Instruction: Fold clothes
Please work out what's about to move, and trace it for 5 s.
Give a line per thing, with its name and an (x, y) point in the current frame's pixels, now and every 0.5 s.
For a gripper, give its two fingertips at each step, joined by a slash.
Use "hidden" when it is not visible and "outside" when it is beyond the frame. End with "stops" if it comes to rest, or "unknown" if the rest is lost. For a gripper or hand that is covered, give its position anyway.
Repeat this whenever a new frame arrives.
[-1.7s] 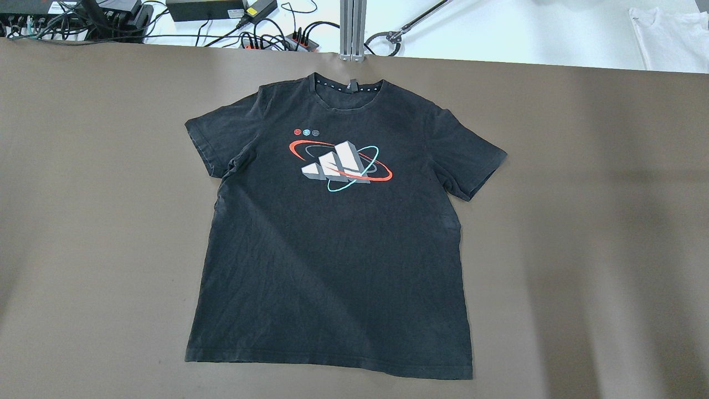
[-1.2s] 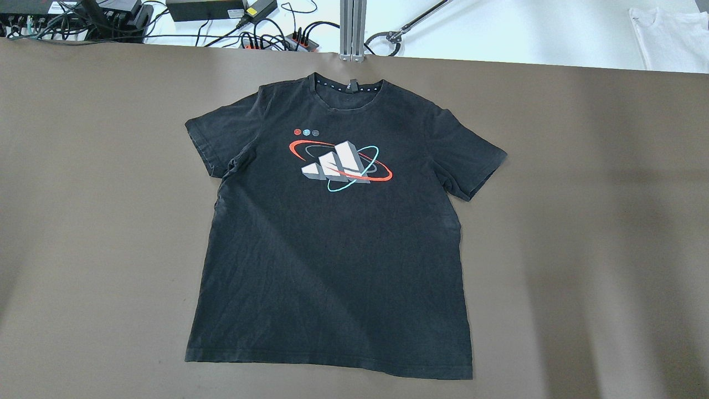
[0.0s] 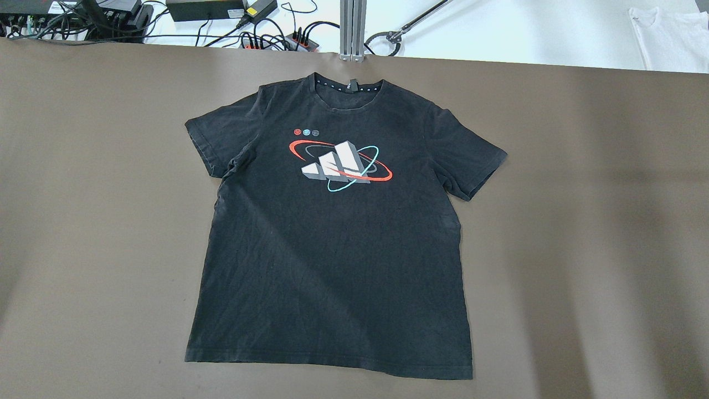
robot's left gripper: outside outside outside outside/(22, 106) (80, 97)/(116, 115) (149, 102)/(181, 116) (172, 109)/(204, 120) (168, 116)/(198, 126) (176, 123)/(195, 129) (179, 125)/(193, 129) (189, 124)/(190, 124)
robot's right gripper: outside outside outside outside (603, 149)/(644, 137) (538, 159)/(576, 151) (528, 166)/(565, 158) (526, 169)/(563, 160) stops

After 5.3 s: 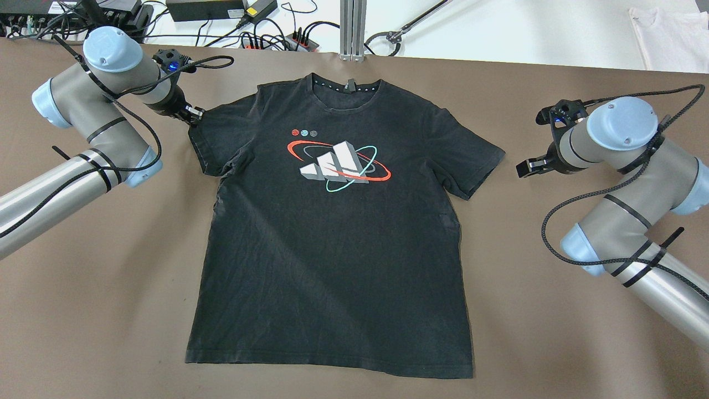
robot's left gripper: (195, 119)/(196, 119) (241, 127)/(242, 127) (291, 138)/(292, 138) (296, 142)/(297, 141) (284, 138)/(301, 137) (270, 133)/(305, 130) (269, 134)/(304, 131) (270, 135)/(305, 133) (270, 135)/(306, 133) (270, 135)/(305, 133) (263, 137)/(298, 135)
robot's right gripper: (523, 171)/(560, 163) (521, 173)/(558, 164) (521, 173)/(558, 164) (521, 173)/(557, 165) (520, 174)/(557, 165) (518, 173)/(554, 165) (498, 158)/(532, 154) (485, 148)/(516, 147) (487, 148)/(509, 148) (494, 146)/(494, 146) (454, 127)/(455, 127)

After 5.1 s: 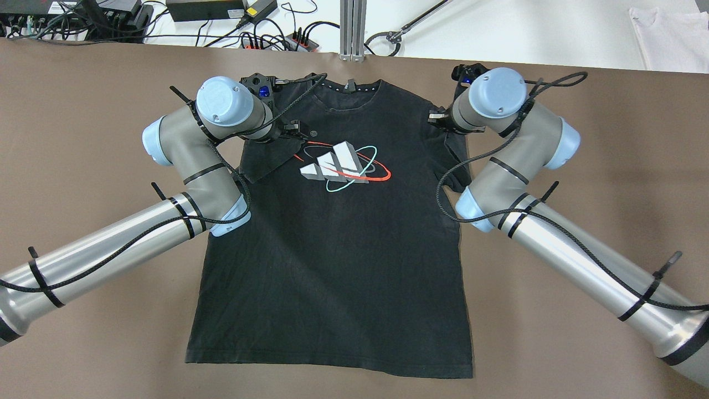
robot's left gripper: (262, 137)/(297, 135) (261, 138)/(295, 137) (260, 138)/(295, 137) (262, 137)/(297, 136) (269, 135)/(305, 133) (254, 157)/(290, 150) (217, 236)/(254, 226) (178, 322)/(217, 311) (157, 355)/(196, 348) (170, 357)/(195, 353) (180, 357)/(201, 354)
robot's right gripper: (447, 127)/(448, 127) (409, 131)/(409, 131) (398, 128)/(398, 129) (391, 127)/(392, 127) (380, 126)/(406, 133) (394, 167)/(429, 175) (423, 236)/(459, 251) (436, 315)/(473, 333) (449, 339)/(487, 355) stops

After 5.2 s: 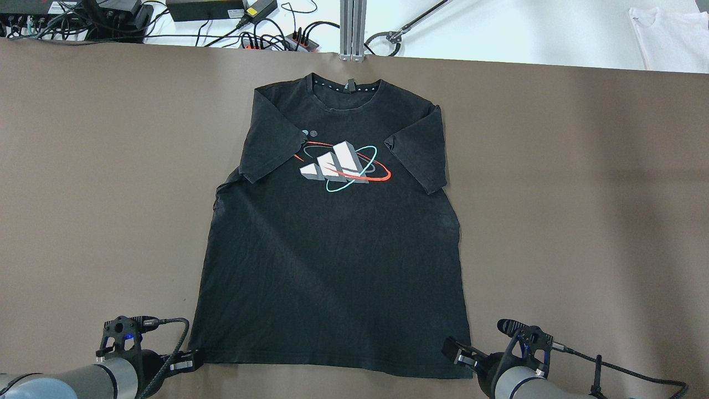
black printed T-shirt: (337, 233) (337, 233) (337, 233) (337, 233) (337, 233) (337, 233) (337, 232) (336, 229) (334, 244) (332, 282) (330, 334)
robot's left gripper: (180, 357)/(201, 354) (192, 354)/(193, 353) (193, 353)/(194, 353) (193, 354)/(194, 353) (193, 354)/(194, 353) (193, 353)/(194, 353) (192, 345)/(193, 345) (178, 306)/(180, 305) (176, 288)/(178, 288) outside (156, 393)/(158, 393)
robot's right gripper: (450, 341)/(488, 357) (450, 341)/(488, 357) (462, 357)/(501, 371) (462, 374)/(479, 380) (462, 377)/(480, 383) (468, 379)/(472, 380) (463, 370)/(464, 371) (468, 331)/(468, 331) (485, 305)/(485, 305) outside outside

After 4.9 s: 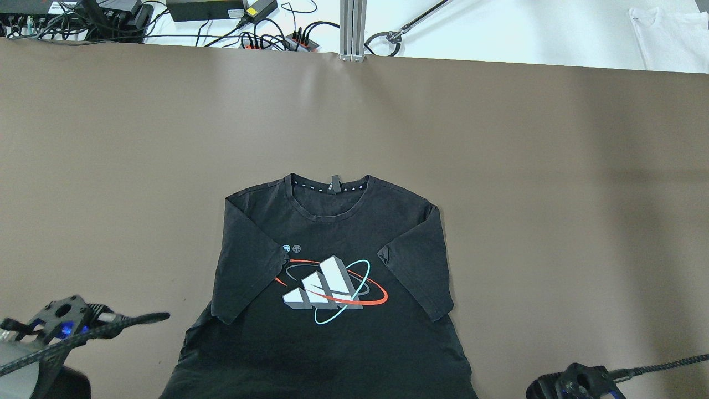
black printed T-shirt: (330, 335) (328, 304) (325, 277) (325, 269) (327, 258) (329, 246) stops
robot's left gripper: outside (179, 261)/(181, 261) (174, 194)/(175, 194) (199, 165)/(201, 164) (220, 155)/(221, 155) (209, 149)/(220, 150) (164, 175)/(203, 180) (157, 245)/(196, 253) (166, 274)/(198, 282) (171, 277)/(197, 284) (185, 280)/(190, 280)
robot's right gripper: outside (506, 338)/(506, 338) (488, 248)/(488, 248) (477, 201)/(478, 201) (469, 193)/(469, 193) (458, 189)/(468, 192) (440, 184)/(478, 189) (438, 187)/(476, 193) stops

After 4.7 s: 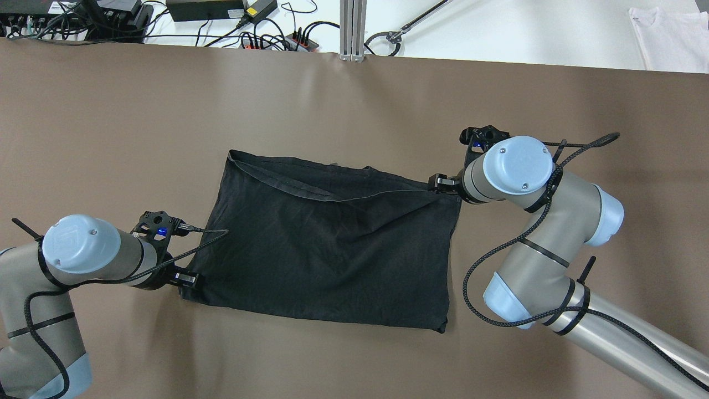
black printed T-shirt: (329, 243) (326, 241) (323, 239) (321, 224) (320, 201) (319, 189) (314, 182) stops
robot's left gripper: (177, 278)/(197, 283) (187, 280)/(188, 280) (179, 251)/(180, 251) (200, 185)/(201, 185) (220, 119)/(221, 119) (233, 93)/(234, 94) (204, 82)/(222, 89) (181, 84)/(214, 97) stops
robot's right gripper: (438, 188)/(476, 194) (435, 194)/(473, 199) (433, 194)/(472, 200) (433, 195)/(472, 200) (433, 194)/(471, 200) (433, 194)/(471, 199) (428, 190)/(466, 196) (396, 174)/(429, 184) (382, 180)/(411, 190) (382, 184)/(398, 190) (389, 187)/(390, 187)

